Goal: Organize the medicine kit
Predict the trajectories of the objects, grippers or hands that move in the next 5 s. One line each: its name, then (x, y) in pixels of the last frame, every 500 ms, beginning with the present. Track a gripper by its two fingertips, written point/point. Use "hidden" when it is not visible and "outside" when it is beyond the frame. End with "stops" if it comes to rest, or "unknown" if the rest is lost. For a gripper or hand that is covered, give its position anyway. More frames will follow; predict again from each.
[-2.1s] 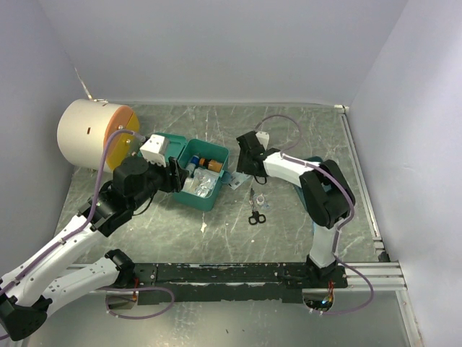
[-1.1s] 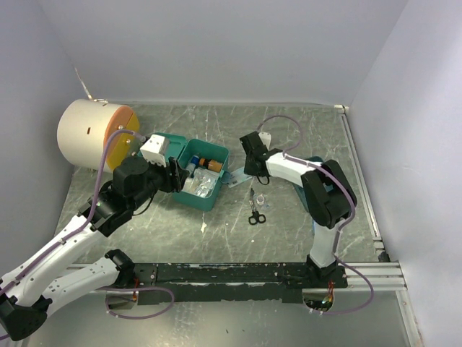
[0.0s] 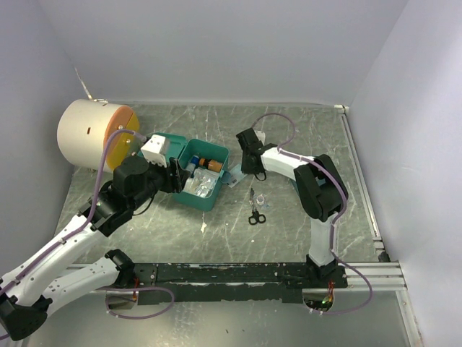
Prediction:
flat light-blue packet: (238, 175) (238, 173) (244, 173) (253, 179) (249, 180) (243, 177) (236, 186) (226, 181) (211, 173) (206, 177) (208, 183)
robot's left gripper: (175, 167)/(189, 172) (175, 167)/(189, 172) (174, 167)/(188, 171) (182, 170)/(196, 175) (201, 170)/(216, 179) (221, 176)/(233, 189) (229, 183)/(235, 194) (229, 191)/(229, 191) (202, 168)/(202, 168) (206, 186)/(206, 186) (199, 182)/(207, 184)
robot's right gripper: (246, 172)/(249, 172) (249, 171)/(250, 171) (255, 166)/(256, 166) (260, 177)/(261, 178) (259, 179)/(260, 179) (253, 174)/(254, 174) (247, 184)/(248, 183) (244, 185)/(251, 178) (251, 177)/(266, 171) (248, 180)/(264, 176) (259, 177)/(276, 176)

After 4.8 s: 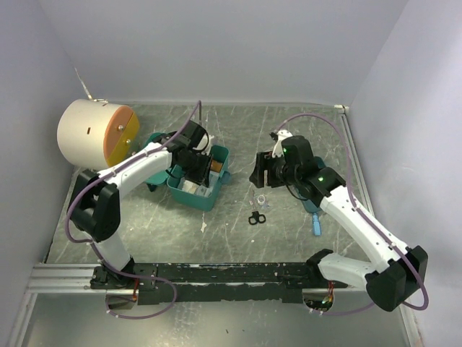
dark blue divided tray: (314, 184) (313, 184) (312, 184) (310, 185) (298, 186) (290, 188) stops
robot's left gripper: (202, 184)/(208, 186) (194, 174)/(202, 177) (176, 166)/(187, 172) (169, 160)/(181, 166) (170, 161)/(182, 166) (169, 160)/(181, 165) (166, 160)/(178, 164) stops
robot's right gripper: (251, 178)/(267, 175) (282, 178)/(302, 182) (306, 185)/(322, 193) (304, 199)/(317, 204) (285, 196)/(299, 200) (267, 192)/(281, 194) (261, 180)/(275, 182) (257, 205)/(267, 206) (256, 203)/(261, 204) (254, 199)/(255, 199) (269, 179)/(270, 180)

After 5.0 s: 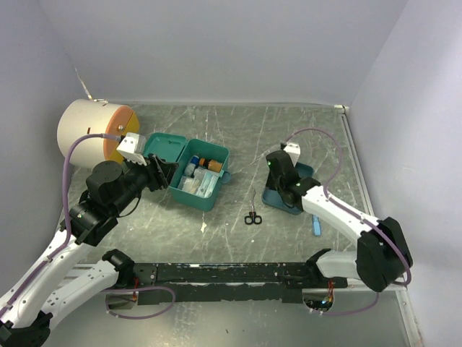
robot's right gripper: (272, 178)/(272, 178) (281, 177)/(282, 177) (278, 174)/(280, 174) (276, 166)/(285, 169) (263, 185)/(270, 186) (251, 209)/(260, 208) (248, 207)/(257, 206) (244, 201)/(251, 201) (244, 195)/(247, 195) (245, 197)/(249, 197) (245, 201)/(252, 201)

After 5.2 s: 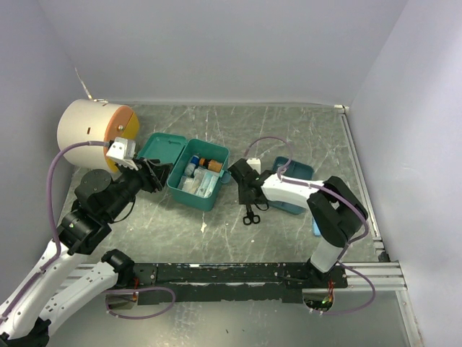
black-handled scissors: (250, 210) (251, 210) (254, 205) (281, 193) (295, 195) (296, 196) (295, 196) (294, 195) (296, 195) stops
robot's left gripper: (159, 159)/(171, 162) (159, 159)/(171, 162) (158, 159)/(171, 162) (158, 159)/(171, 162) (159, 159)/(171, 162) (159, 159)/(171, 162) (159, 159)/(172, 162) (160, 160)/(174, 163) (165, 163)/(179, 165) (169, 165)/(190, 169) (170, 161)/(191, 162)
robot's right gripper: (244, 201)/(251, 201) (245, 199)/(247, 199) (252, 190)/(255, 190) (282, 179)/(285, 179) (304, 184)/(306, 185) (298, 183)/(299, 184) (290, 184)/(297, 187) (284, 192)/(291, 194) (287, 192)/(288, 192) (289, 192)/(290, 192) (287, 188)/(288, 189)

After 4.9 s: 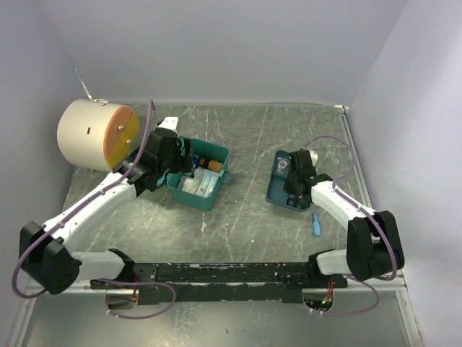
flat light-blue packet: (207, 184) (207, 184) (219, 182) (228, 181) (230, 180) (230, 180) hidden hidden hidden hidden hidden
dark blue divided tray: (290, 181) (289, 183) (292, 183) (293, 171) (266, 159) (225, 153) (217, 162) (216, 164) stops
small clear tape roll: (282, 165) (281, 167) (283, 168) (285, 156) (256, 147) (214, 144) hidden hidden hidden hidden (205, 157)
black-handled scissors: (297, 192) (296, 194) (298, 195) (300, 184) (275, 172) (236, 165) (229, 170) (227, 172) (227, 175) stops
robot's left gripper: (169, 160)/(191, 160) (169, 165)/(189, 166) (183, 172)/(194, 173) (187, 174)/(202, 175) (154, 167)/(173, 168) (135, 171)/(155, 168) (131, 170)/(151, 167) (130, 171)/(151, 167) (130, 171)/(151, 167) (130, 171)/(151, 167) (133, 176)/(158, 170)
robot's right gripper: (288, 188)/(289, 189) (287, 190)/(288, 191) (289, 191)/(290, 191) (294, 182)/(295, 182) (265, 161)/(266, 161) (224, 161)/(225, 161) (219, 169)/(220, 168) (217, 171)/(218, 171) (217, 175)/(218, 174) (216, 176)/(218, 175) (214, 170)/(226, 169)

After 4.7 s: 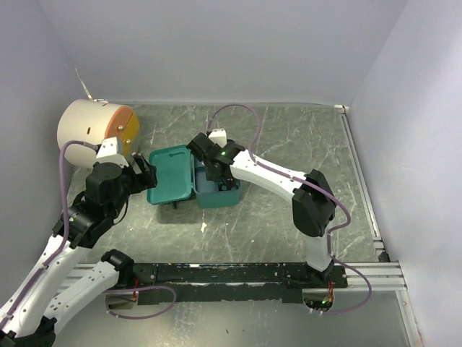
teal medicine box with hinged lid: (198, 174) (198, 174) (198, 174) (198, 173) (198, 171) (199, 169) (203, 167) (209, 166) (214, 167) stops
robot's left gripper: (130, 171)/(154, 167) (136, 185)/(160, 178) (140, 203)/(160, 191) (151, 202)/(164, 191) (151, 188)/(161, 181) (154, 174)/(167, 168) (165, 169)/(178, 167) (176, 165)/(186, 164) (194, 166)/(204, 166) (186, 167)/(201, 164) (186, 170)/(200, 167)
robot's right gripper: (214, 175)/(221, 175) (219, 168)/(233, 167) (235, 181)/(250, 180) (238, 178)/(252, 177) (249, 178)/(262, 179) (256, 177)/(268, 179) (252, 181)/(261, 184) (241, 183)/(249, 184) (238, 184)/(246, 186) (246, 176)/(256, 178) (233, 173)/(240, 174)

